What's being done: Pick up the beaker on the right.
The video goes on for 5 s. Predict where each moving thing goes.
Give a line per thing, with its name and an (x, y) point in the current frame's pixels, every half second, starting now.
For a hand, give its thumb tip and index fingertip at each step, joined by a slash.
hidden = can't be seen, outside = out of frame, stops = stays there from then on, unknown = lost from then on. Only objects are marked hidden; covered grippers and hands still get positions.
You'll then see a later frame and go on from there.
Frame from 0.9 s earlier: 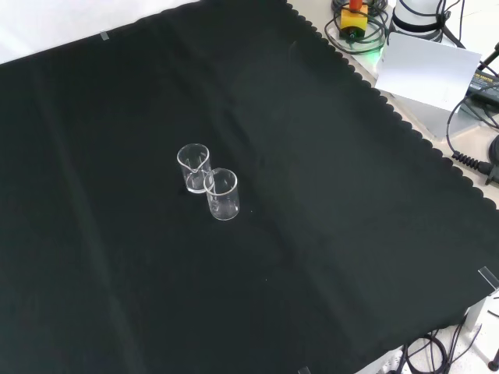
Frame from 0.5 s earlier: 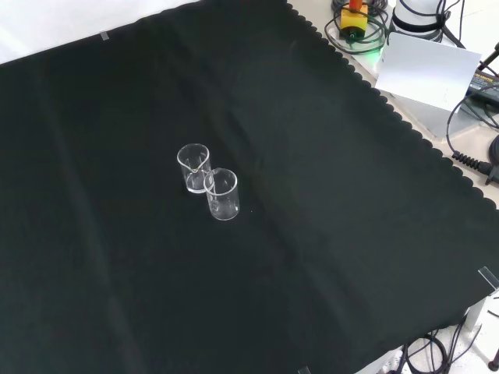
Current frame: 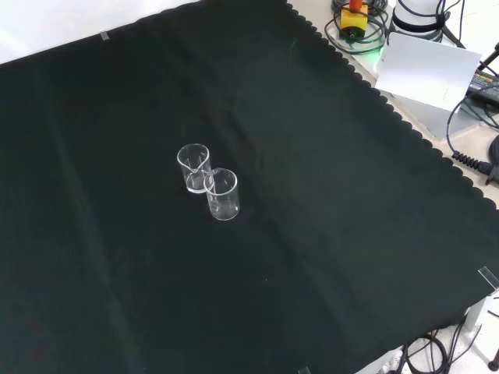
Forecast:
white and black robot hand: outside outside outside (228, 31)/(173, 16) (218, 60)/(162, 49) (208, 92)/(153, 86) (203, 120)/(149, 119) (207, 133)/(153, 135) (213, 143)/(159, 149) (217, 153)/(163, 160) (217, 161)/(162, 164)

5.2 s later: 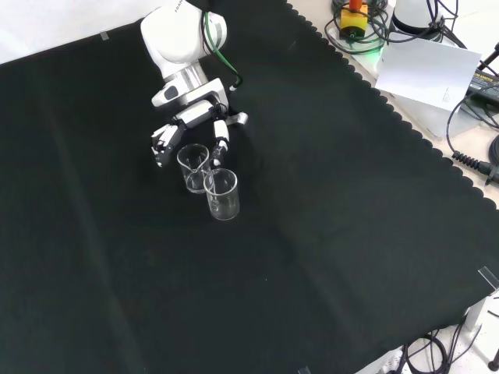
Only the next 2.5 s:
white and black robot hand: (216, 164)/(161, 165) (216, 167)/(160, 168) (215, 167)/(159, 170) (214, 168)/(162, 172) (212, 169)/(169, 173) (209, 165)/(172, 167)

